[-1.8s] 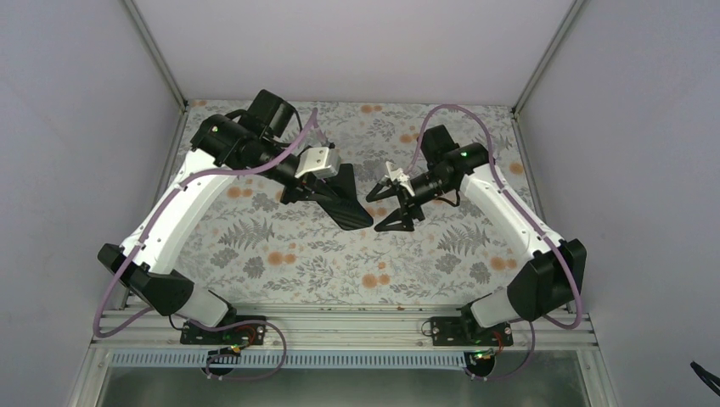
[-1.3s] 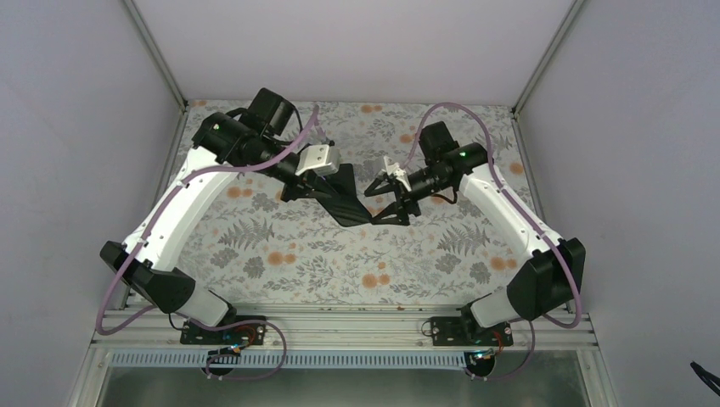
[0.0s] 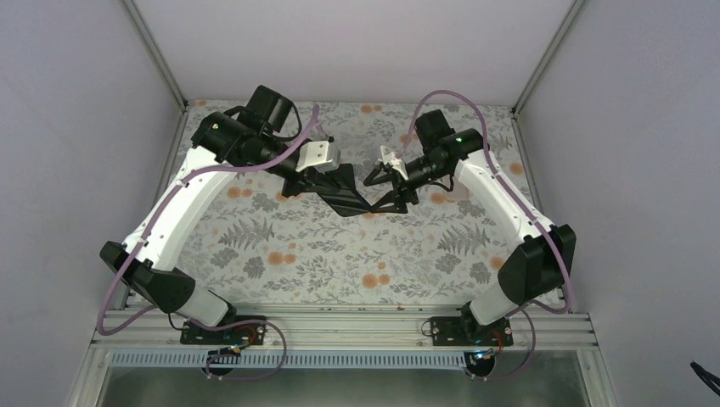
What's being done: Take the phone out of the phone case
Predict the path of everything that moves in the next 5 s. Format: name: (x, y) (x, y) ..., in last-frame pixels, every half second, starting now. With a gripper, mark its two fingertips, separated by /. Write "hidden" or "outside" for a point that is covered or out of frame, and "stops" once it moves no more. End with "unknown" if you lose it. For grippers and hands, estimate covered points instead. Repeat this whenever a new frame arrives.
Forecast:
blue-edged smartphone: (341, 191) (341, 191) (334, 186) (322, 177) (318, 165) (312, 145) (308, 137) (306, 125) (318, 142) (348, 117) (358, 68)
black phone case: (341, 191) (341, 191) (334, 186) (322, 177) (318, 165) (312, 145) (308, 137) (306, 125) (318, 142) (348, 117) (358, 68)
robot's left gripper: (339, 187)/(339, 190) (340, 188)/(339, 191) (334, 182)/(334, 185) (330, 171)/(330, 175) (326, 156)/(326, 160) (316, 129)/(316, 131) (310, 122)/(309, 125) (313, 100)/(310, 110) (317, 87)/(312, 132) (268, 55)/(292, 113) (351, 84)/(369, 121)
robot's right gripper: (371, 209)/(367, 183) (372, 207)/(369, 183) (351, 202)/(352, 178) (335, 184)/(339, 156) (336, 179)/(340, 147) (322, 161)/(322, 131) (309, 148)/(306, 126) (306, 137)/(306, 133) (312, 157)/(312, 155) (372, 125)/(372, 123) (362, 75)/(363, 74)

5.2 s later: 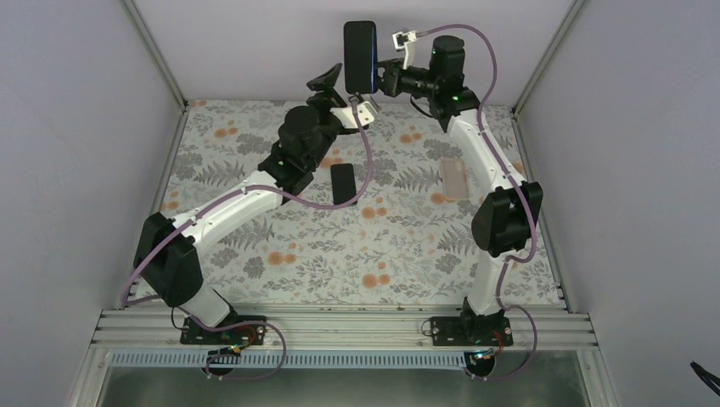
blue-edged smartphone: (360, 57) (360, 56) (360, 53) (367, 46) (368, 46) (364, 56) (314, 41) (269, 120) (259, 188) (279, 193) (282, 194)
black phone case: (360, 57) (360, 56) (360, 53) (367, 46) (368, 46) (376, 56) (395, 79) (395, 130) (392, 176) (394, 188) (395, 192)
robot's left gripper: (342, 66)/(367, 99) (345, 67)/(370, 98) (340, 61)/(368, 91) (354, 55)/(375, 72) (358, 68)/(367, 70) (366, 76)/(368, 76) (308, 61)/(310, 63) (254, 125)/(255, 126) (264, 183)/(264, 185) (283, 196)/(285, 206) (311, 211)/(313, 244)
robot's right gripper: (363, 69)/(364, 69) (362, 68)/(363, 68) (361, 66)/(362, 66) (366, 60)/(367, 60) (367, 65)/(368, 64) (372, 71)/(373, 71) (408, 89)/(409, 88) (407, 134)/(409, 133) (398, 188)/(399, 188) (400, 193)/(403, 193) (419, 185)/(444, 170)

